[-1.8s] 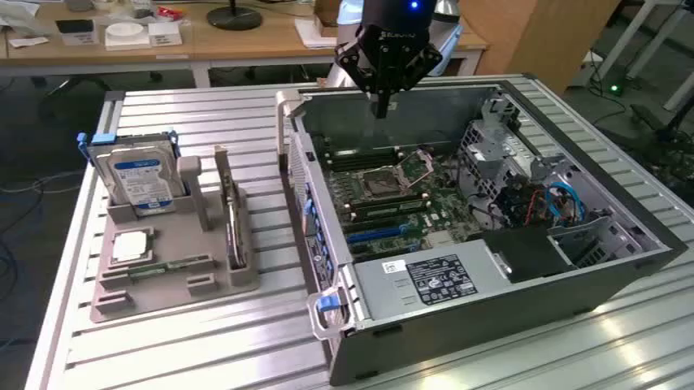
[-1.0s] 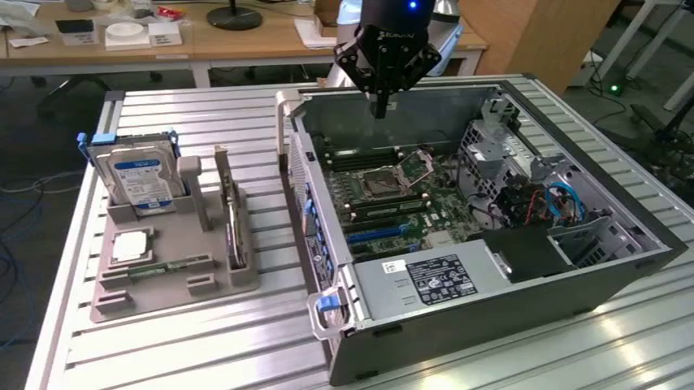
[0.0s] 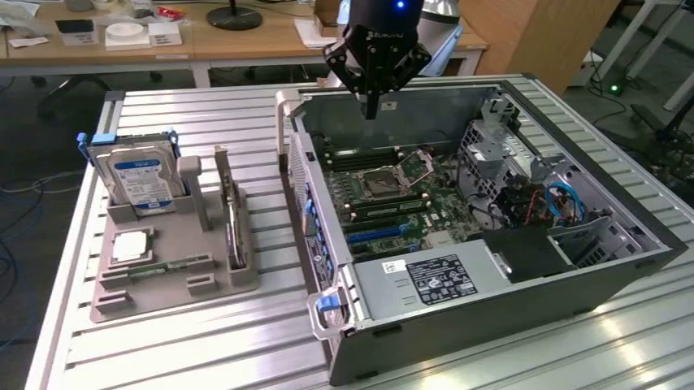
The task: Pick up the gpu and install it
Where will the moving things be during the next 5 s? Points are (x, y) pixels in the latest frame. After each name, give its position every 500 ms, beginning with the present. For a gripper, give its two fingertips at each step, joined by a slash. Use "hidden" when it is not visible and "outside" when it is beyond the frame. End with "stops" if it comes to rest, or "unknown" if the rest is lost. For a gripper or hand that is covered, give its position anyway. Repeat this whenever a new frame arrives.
gripper: (368, 116)/(368, 116) (363, 117)/(363, 117) (358, 117)/(358, 117) (354, 117)/(354, 117) (351, 118)/(350, 118) (348, 118)/(348, 118) (346, 118)/(345, 118) (342, 118)/(342, 118) (339, 119)/(339, 119) stops

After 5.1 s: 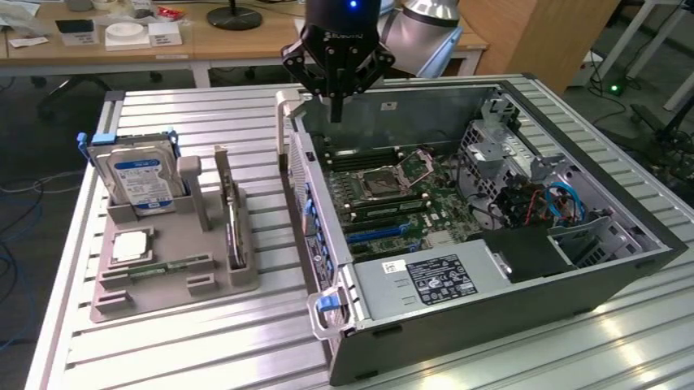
gripper: (334, 119)/(334, 119) (331, 119)/(331, 119) (329, 120)/(329, 120) (326, 120)/(326, 120) (324, 120)/(324, 120) (322, 120)/(321, 120) (320, 121)/(319, 121) (317, 121)/(317, 121) (315, 121)/(315, 121) stops

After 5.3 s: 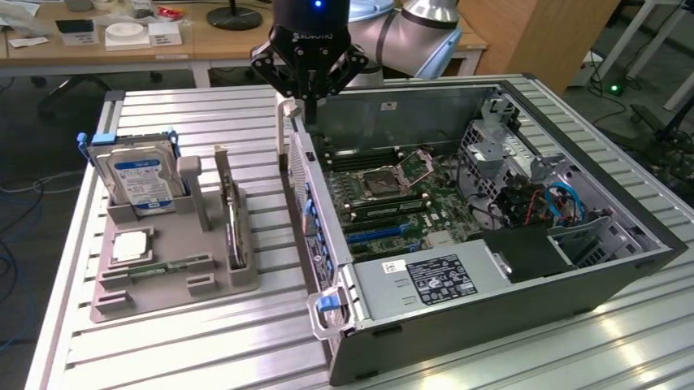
gripper: (309, 121)/(309, 121) (307, 122)/(306, 122) (304, 122)/(304, 122) (301, 122)/(301, 122) (299, 122)/(298, 122) (296, 123)/(296, 123) (294, 123)/(293, 123) (291, 123)/(290, 123) (288, 123)/(288, 123) (286, 124)/(285, 124) (282, 124)/(282, 124)

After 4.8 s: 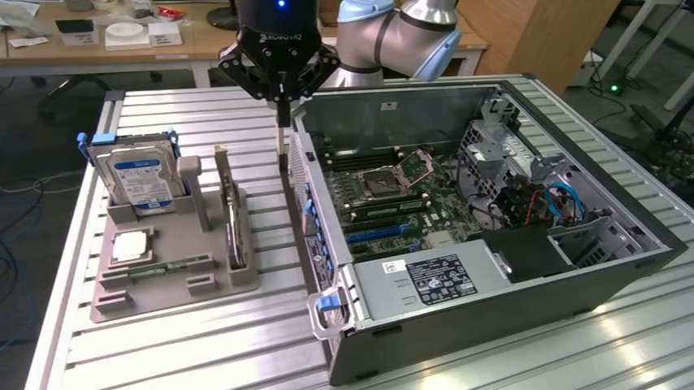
gripper: (284, 124)/(283, 124) (280, 124)/(279, 124) (276, 125)/(275, 125) (271, 125)/(271, 125) (267, 125)/(267, 125) (263, 126)/(262, 126) (259, 126)/(258, 126) (255, 127)/(254, 127) (250, 127)/(250, 127) (246, 128)/(246, 128) (242, 128)/(241, 128)

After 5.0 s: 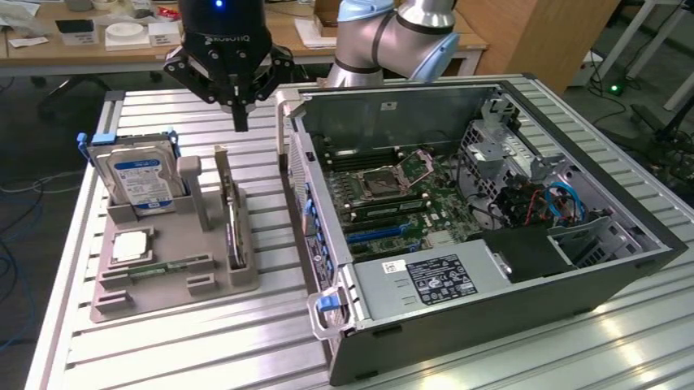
gripper: (242, 128)/(241, 128) (238, 129)/(237, 129) (233, 129)/(233, 129) (228, 130)/(228, 130) (224, 130)/(223, 130) (219, 131)/(218, 131) (214, 131)/(213, 131) stops

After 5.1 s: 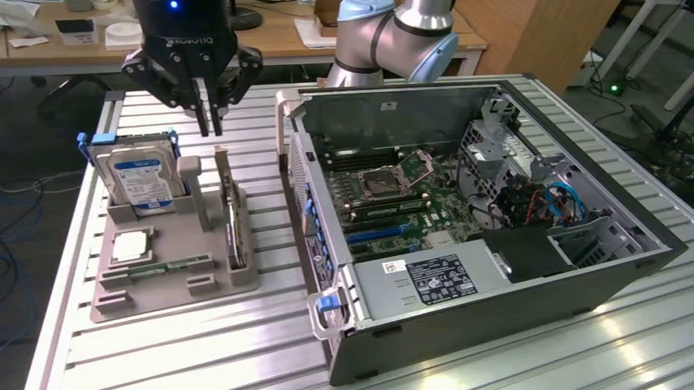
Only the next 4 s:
gripper: (213, 132)/(211, 132) (224, 131)/(200, 133) (231, 130)/(192, 132) (233, 129)/(189, 133) (234, 131)/(189, 135) (234, 134)/(189, 138) (234, 135)/(189, 140) stops

